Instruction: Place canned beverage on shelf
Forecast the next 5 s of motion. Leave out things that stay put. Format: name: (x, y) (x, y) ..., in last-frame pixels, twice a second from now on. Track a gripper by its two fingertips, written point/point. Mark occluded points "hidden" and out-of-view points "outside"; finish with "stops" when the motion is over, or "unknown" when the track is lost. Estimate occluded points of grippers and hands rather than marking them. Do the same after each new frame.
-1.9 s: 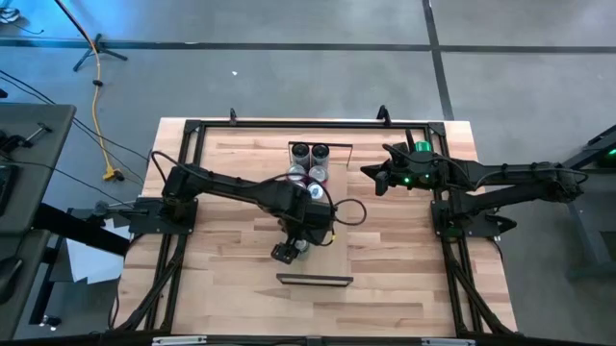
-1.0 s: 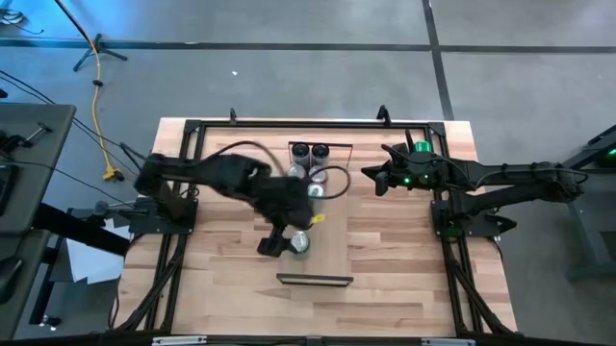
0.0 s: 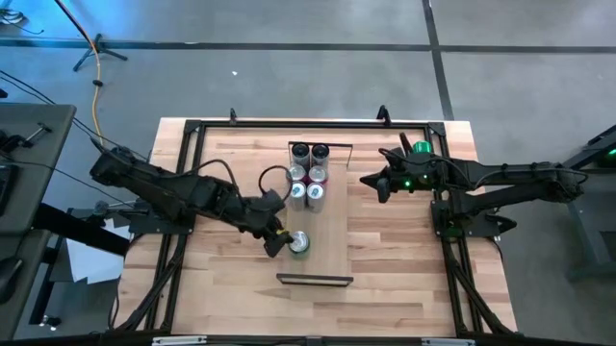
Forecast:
green soda can: (299, 245) (299, 245) (299, 245) (299, 245) (299, 245) (300, 240) (303, 231) (304, 223) (304, 218) stops
robot's left gripper: (289, 235)/(292, 239) (268, 260)/(268, 260) (278, 254)/(278, 254) (288, 259)/(288, 259) (295, 265)/(295, 265) (301, 258)/(301, 258) (305, 246)/(305, 246) (306, 236)/(306, 236) (306, 231)/(306, 231) (295, 228)/(295, 228) (261, 193)/(261, 193)
robot's right gripper: (360, 179)/(360, 179) (361, 189)/(361, 189) (363, 199)/(363, 199) (365, 201)/(365, 201) (365, 201)/(365, 201) (365, 199)/(365, 199) (365, 199)/(365, 199) (365, 199)/(365, 199) (365, 198)/(365, 198) (364, 208)/(364, 208) (329, 237)/(329, 237)

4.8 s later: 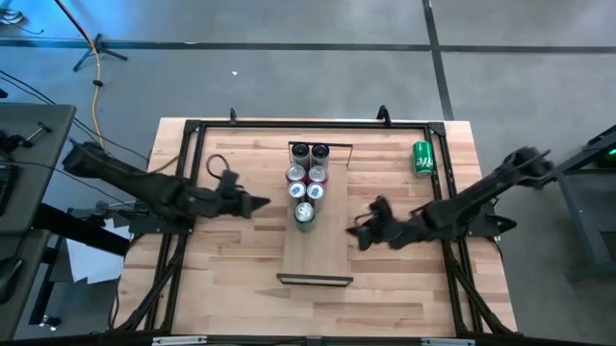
robot's left gripper: (270, 202)/(270, 202) (259, 193)/(259, 193) (260, 195)/(260, 195) (260, 195)/(260, 195) (260, 195)/(260, 195) (260, 195)/(260, 195) (257, 194)/(257, 194) (250, 188)/(250, 188) (278, 197)/(278, 197) (264, 177)/(264, 177) (265, 175)/(265, 175)
robot's right gripper: (347, 229)/(347, 229) (321, 227)/(321, 227) (319, 223)/(319, 223) (314, 218)/(314, 218) (312, 219)/(312, 219) (309, 218)/(309, 218) (317, 224)/(317, 224) (371, 203)/(371, 203) (366, 198)/(366, 198) (372, 172)/(372, 172) (370, 175)/(370, 175)

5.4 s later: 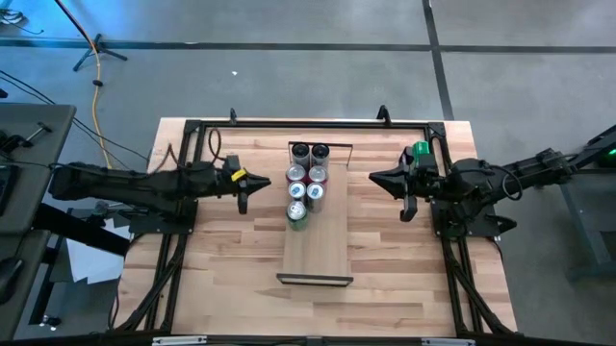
robot's left gripper: (270, 180)/(270, 180) (269, 175)/(269, 175) (281, 179)/(281, 179) (288, 181)/(288, 181) (291, 179)/(291, 179) (279, 176)/(279, 176) (269, 191)/(269, 191) (267, 179)/(267, 179) stops
robot's right gripper: (370, 175)/(370, 175) (368, 171)/(368, 171) (361, 175)/(361, 175) (361, 174)/(361, 174) (361, 174)/(361, 174) (360, 178)/(360, 178) (363, 183)/(363, 183) (364, 186)/(364, 186) (364, 186)/(364, 186) (365, 172)/(365, 171) (360, 157)/(362, 154)

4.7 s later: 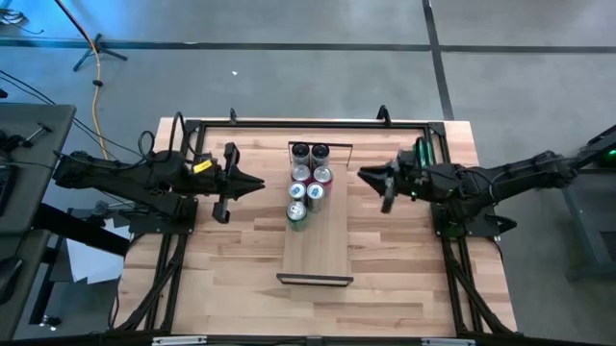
green soda can: (423, 158) (423, 158) hidden hidden hidden (422, 158) (419, 158) (407, 150) (380, 134) (353, 117) (307, 144)
robot's left gripper: (264, 182)/(264, 182) (264, 183)/(264, 183) (265, 174)/(265, 174) (253, 166)/(253, 166) (220, 152)/(220, 152) (219, 153)/(219, 153) (219, 153)/(219, 153) (219, 153)/(219, 153) (229, 145)/(230, 146) (234, 130)/(239, 148) (252, 142)/(254, 163)
robot's right gripper: (359, 171)/(360, 168) (360, 154)/(363, 151) (361, 154)/(370, 148) (390, 138)/(412, 135) (414, 152)/(436, 154) (415, 160)/(436, 164) (411, 167)/(432, 170) (409, 162)/(426, 163) (387, 124)/(402, 121) (347, 134)/(359, 123) (309, 156)/(317, 137)

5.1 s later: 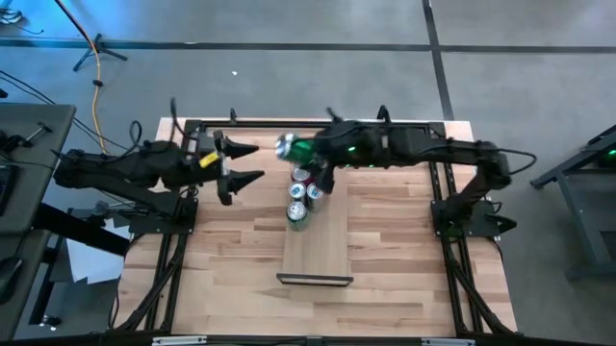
green soda can: (297, 150) (287, 166) (286, 170) (286, 174) (288, 174) (260, 150) (245, 143) (254, 146) (272, 155) (278, 152) (283, 148)
robot's left gripper: (258, 147)/(261, 168) (266, 154)/(271, 176) (270, 161)/(272, 184) (280, 163)/(283, 186) (283, 165)/(286, 183) (252, 140)/(257, 157) (229, 133)/(231, 147) (245, 141)/(242, 154) (259, 146)/(257, 159) (265, 142)/(261, 153) (266, 143)/(263, 155)
robot's right gripper: (303, 163)/(309, 143) (294, 180)/(298, 158) (295, 183)/(297, 161) (294, 186)/(296, 163) (296, 187)/(297, 161) (302, 169)/(309, 140) (304, 166)/(310, 142) (289, 155)/(289, 136) (289, 155)/(288, 138) (289, 158)/(287, 142) (288, 155)/(287, 144)

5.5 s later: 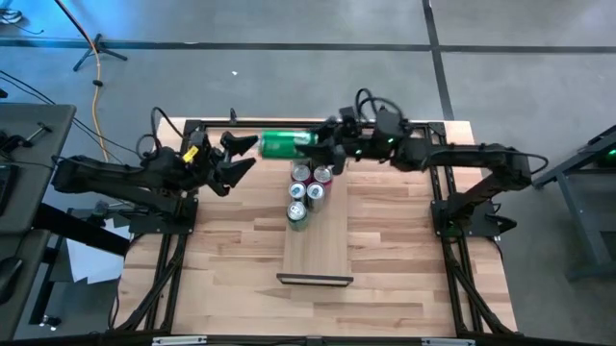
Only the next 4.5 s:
green soda can: (289, 145) (319, 177) (332, 220) (335, 222) (333, 224) stops
robot's left gripper: (260, 137)/(256, 157) (231, 124)/(233, 140) (234, 126)/(239, 143) (238, 130)/(243, 148) stops
robot's right gripper: (297, 144)/(296, 133) (325, 181)/(327, 165) (330, 225)/(338, 208) (328, 236)/(335, 218) (325, 239)/(333, 222) (320, 237)/(329, 218) (320, 237)/(328, 217) (320, 238)/(328, 215) (319, 236)/(326, 211) (311, 223)/(317, 197)

